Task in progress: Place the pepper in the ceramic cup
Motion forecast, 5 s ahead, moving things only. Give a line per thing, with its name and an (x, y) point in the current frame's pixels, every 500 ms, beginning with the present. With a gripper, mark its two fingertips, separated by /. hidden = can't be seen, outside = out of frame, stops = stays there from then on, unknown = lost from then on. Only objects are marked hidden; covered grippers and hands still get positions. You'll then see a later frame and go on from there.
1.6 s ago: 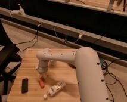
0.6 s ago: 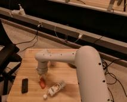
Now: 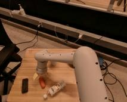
red pepper: (42, 83) (42, 83) (43, 83) (43, 83) (43, 83) (43, 83) (43, 83) (44, 83) (43, 81) (43, 78) (43, 76)
robot's right gripper: (36, 83)/(48, 77) (40, 81)/(45, 79) (42, 81)/(43, 81) (42, 81)/(43, 80) (41, 82)/(44, 80) (39, 82)/(46, 79) (40, 82)/(45, 80) (41, 82)/(45, 80) (42, 82)/(46, 79) (41, 81)/(46, 78) (42, 80)/(46, 78)

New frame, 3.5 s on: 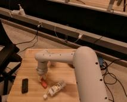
red pepper: (44, 83) (43, 81) (43, 78) (43, 76) (42, 74) (42, 71) (42, 69) (41, 67) (41, 64) (41, 62) (40, 60)
robot's right gripper: (41, 82)/(45, 80) (42, 82)/(46, 79) (41, 81)/(46, 78) (42, 80)/(46, 78) (43, 79)/(46, 78) (41, 74)/(42, 74) (38, 68)/(40, 67) (36, 68)/(41, 66) (37, 64)/(42, 63) (39, 63)/(44, 61) (39, 58)/(44, 57)

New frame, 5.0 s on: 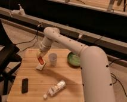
red pepper: (40, 60) (41, 59) (42, 59) (43, 58) (44, 58) (45, 57) (46, 57) (47, 56) (48, 55) (49, 55) (50, 55)
robot's right gripper: (39, 58)/(44, 57) (41, 57)/(46, 56) (42, 54)/(46, 53) (43, 54)/(48, 54) (45, 52)/(49, 51) (47, 52)/(51, 52) (46, 53)/(51, 52) (48, 52)/(52, 52) (49, 52)/(53, 52) (48, 53)/(53, 53) (49, 53)/(54, 53)

